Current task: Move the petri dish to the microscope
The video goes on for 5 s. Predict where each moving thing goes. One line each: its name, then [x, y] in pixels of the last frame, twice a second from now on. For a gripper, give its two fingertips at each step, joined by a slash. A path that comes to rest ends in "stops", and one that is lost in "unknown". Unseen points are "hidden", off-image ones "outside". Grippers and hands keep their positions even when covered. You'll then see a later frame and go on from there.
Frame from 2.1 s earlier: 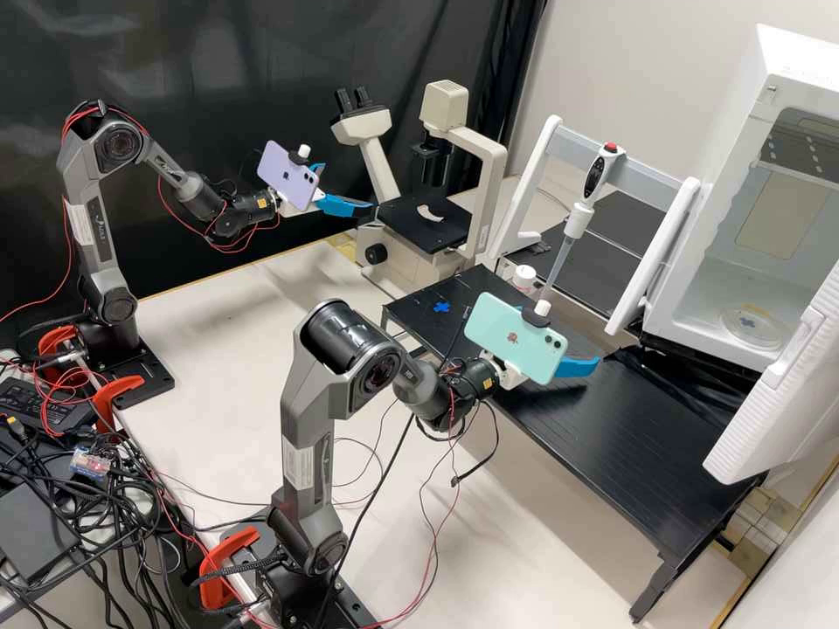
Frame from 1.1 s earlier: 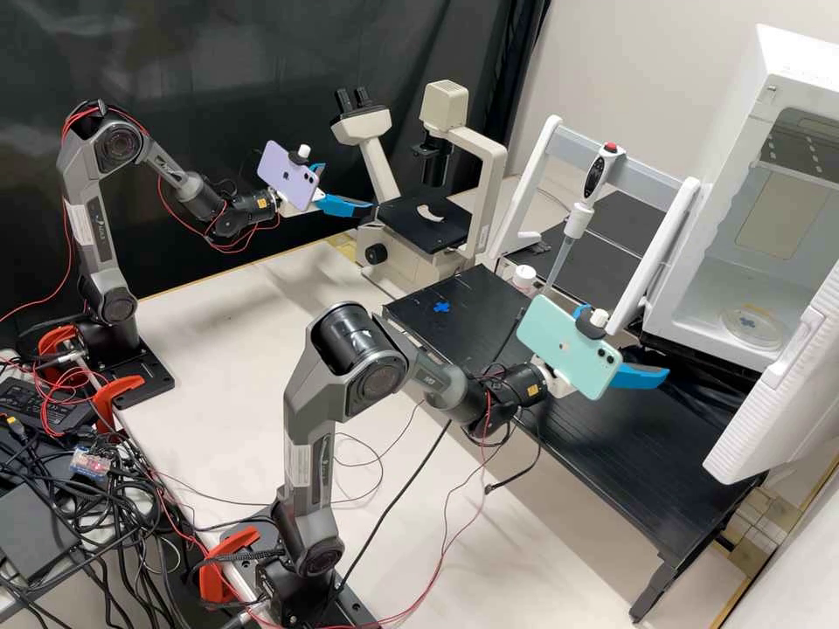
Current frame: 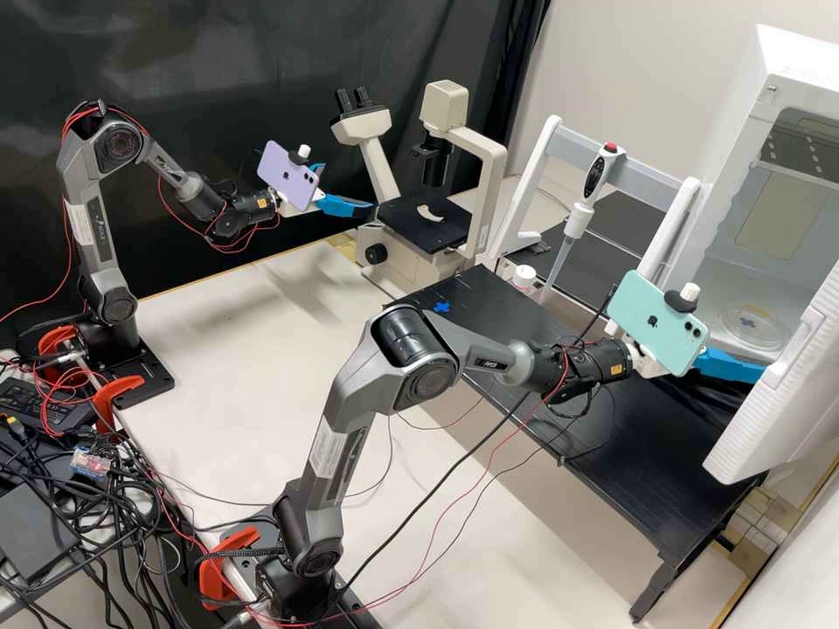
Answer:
robot's right gripper: [770, 372]/[701, 305] [768, 355]/[699, 293] [770, 362]/[702, 302] [788, 363]/[717, 304] [780, 364]/[709, 304] [789, 343]/[712, 289] [782, 345]/[707, 291] [782, 348]/[709, 294] [791, 349]/[718, 295] [797, 352]/[724, 297] [795, 358]/[724, 302]

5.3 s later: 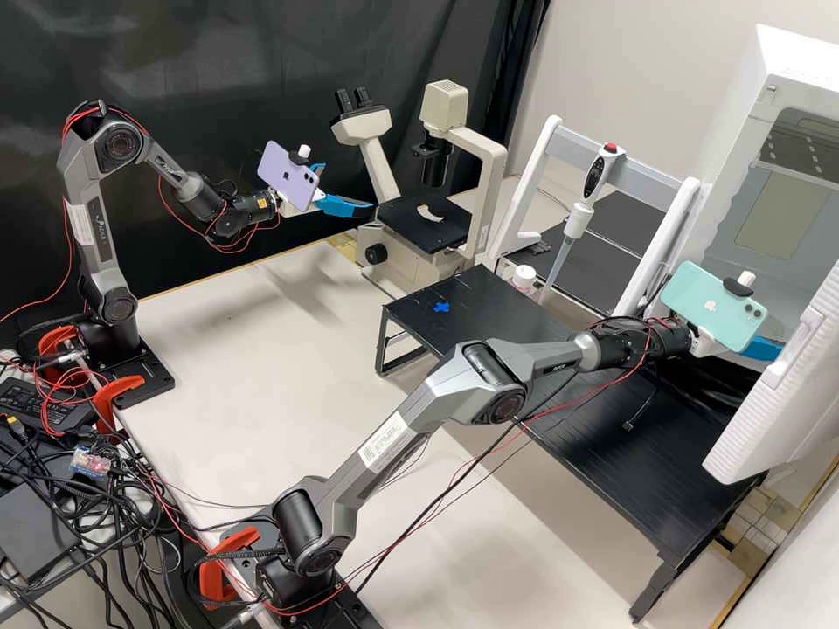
robot's right gripper: [792, 361]/[721, 305] [790, 364]/[715, 313] [805, 345]/[722, 298] [782, 349]/[705, 295] [785, 353]/[708, 299] [803, 365]/[724, 310] [804, 360]/[722, 309] [786, 345]/[731, 311] [778, 347]/[724, 312] stops

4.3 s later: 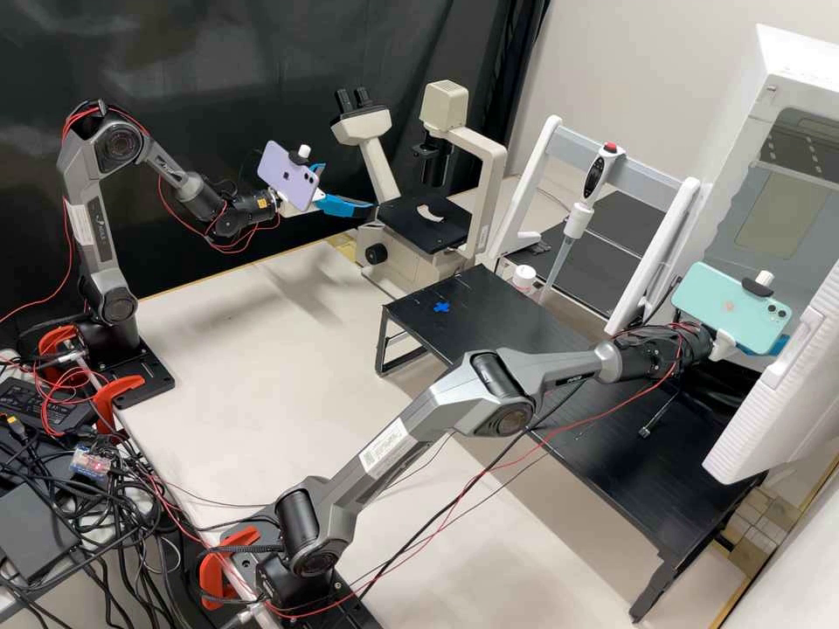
robot's right gripper: [778, 346]/[724, 311] [778, 346]/[724, 311] [778, 347]/[724, 311] [775, 347]/[720, 311] [782, 340]/[723, 307] [778, 341]/[720, 308] [760, 359]/[700, 322] [701, 376]/[640, 343] [630, 348]/[566, 325] [550, 306]/[486, 295] [493, 277]/[434, 271]

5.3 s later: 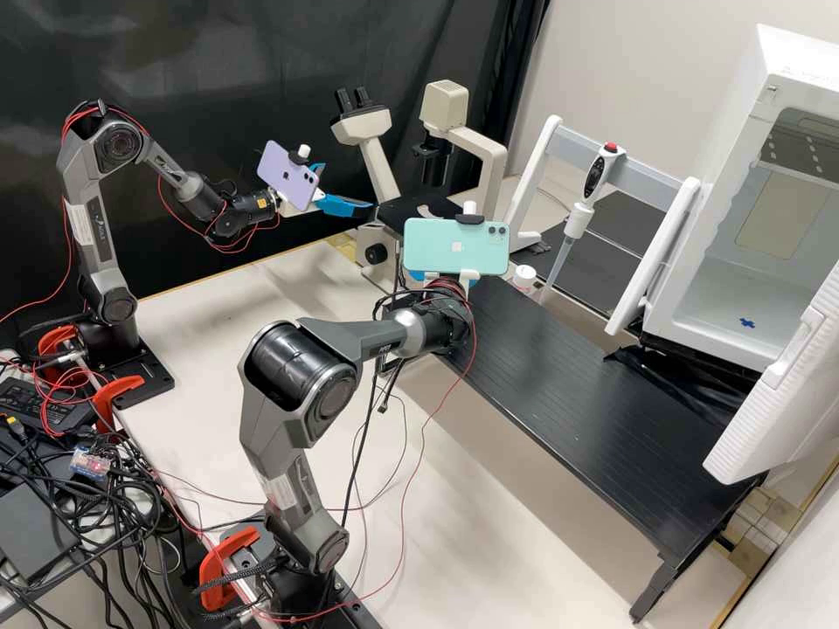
robot's right gripper: [477, 260]/[420, 253] [470, 244]/[415, 238] [458, 233]/[404, 230] [456, 229]/[405, 222] [446, 226]/[396, 217] [443, 217]/[395, 213] [442, 211]/[395, 201] [464, 216]/[418, 204] [465, 212]/[419, 204] [460, 218]/[414, 211] [465, 220]/[396, 207]

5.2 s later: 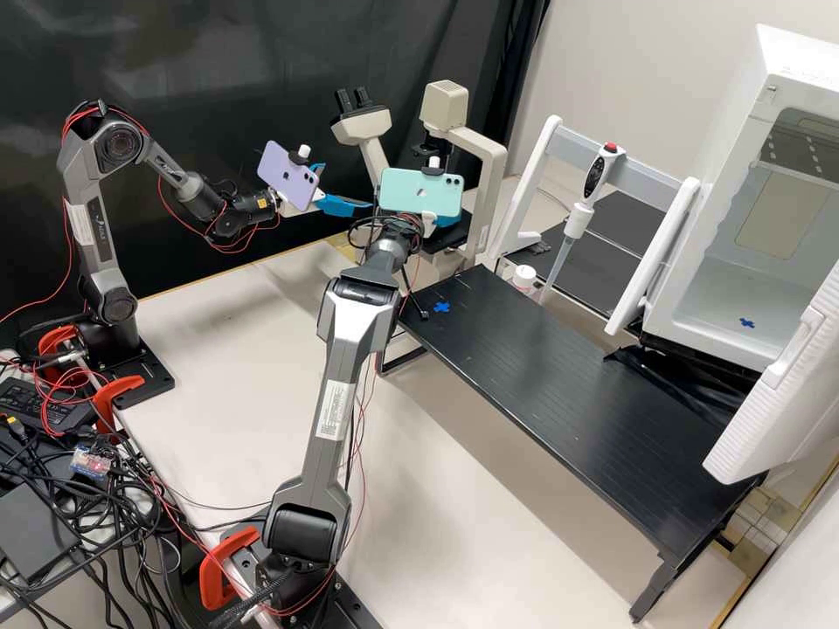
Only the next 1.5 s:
robot's right gripper: [465, 220]/[396, 207] [464, 223]/[395, 213] [467, 227]/[398, 217] [453, 215]/[375, 209]

